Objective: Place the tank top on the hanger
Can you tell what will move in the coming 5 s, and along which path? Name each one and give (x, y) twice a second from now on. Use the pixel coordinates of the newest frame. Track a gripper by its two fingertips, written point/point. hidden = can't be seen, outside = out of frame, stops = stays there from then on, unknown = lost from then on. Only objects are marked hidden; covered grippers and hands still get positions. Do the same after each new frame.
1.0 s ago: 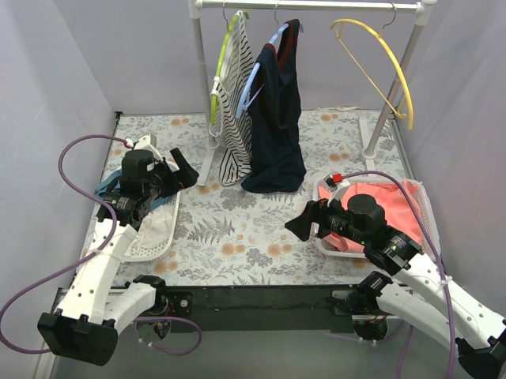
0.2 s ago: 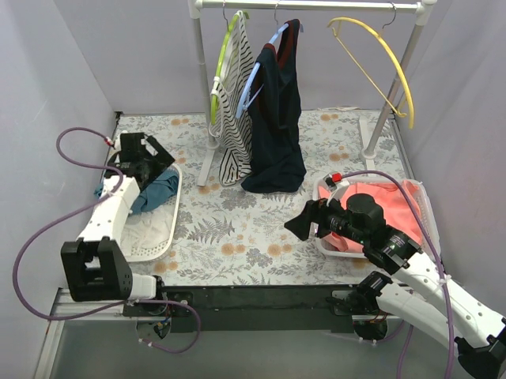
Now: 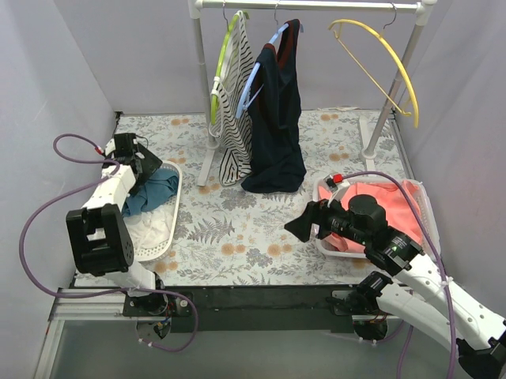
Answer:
teal blue tank top: (144, 192) (144, 192) (148, 184) (153, 170) (196, 152) (251, 237) (261, 255) (263, 258) (263, 258) (265, 251) (269, 257)
robot's left gripper: (139, 188)/(157, 167) (150, 179)/(151, 178) (141, 159)/(142, 158) (127, 117)/(128, 116) (171, 96)/(172, 97) (262, 228)/(263, 227) (243, 232)/(255, 229) (214, 250)/(223, 244) (229, 237)/(230, 236) (267, 179)/(269, 179) (263, 247)/(275, 252)
robot's right gripper: (285, 224)/(303, 216) (286, 225)/(304, 216) (284, 220)/(302, 211) (282, 211)/(299, 202) (286, 192)/(305, 180) (299, 187)/(322, 178) (288, 205)/(309, 197) (270, 222)/(288, 212) (276, 219)/(293, 208) (287, 202)/(309, 192) (300, 206)/(324, 199)

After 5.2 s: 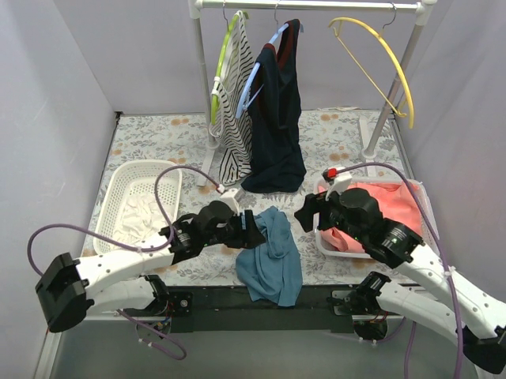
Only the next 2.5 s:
robot's left gripper: (251, 239)/(265, 240) (215, 234)/(223, 230) (219, 232)/(226, 229) (224, 227)/(231, 223) (223, 229)/(231, 225) (227, 225)/(230, 224)
robot's right gripper: (295, 213)/(315, 205) (276, 244)/(287, 236) (270, 250)/(279, 242) (269, 247)/(278, 241) (269, 245)/(277, 240) (269, 249)/(276, 244)

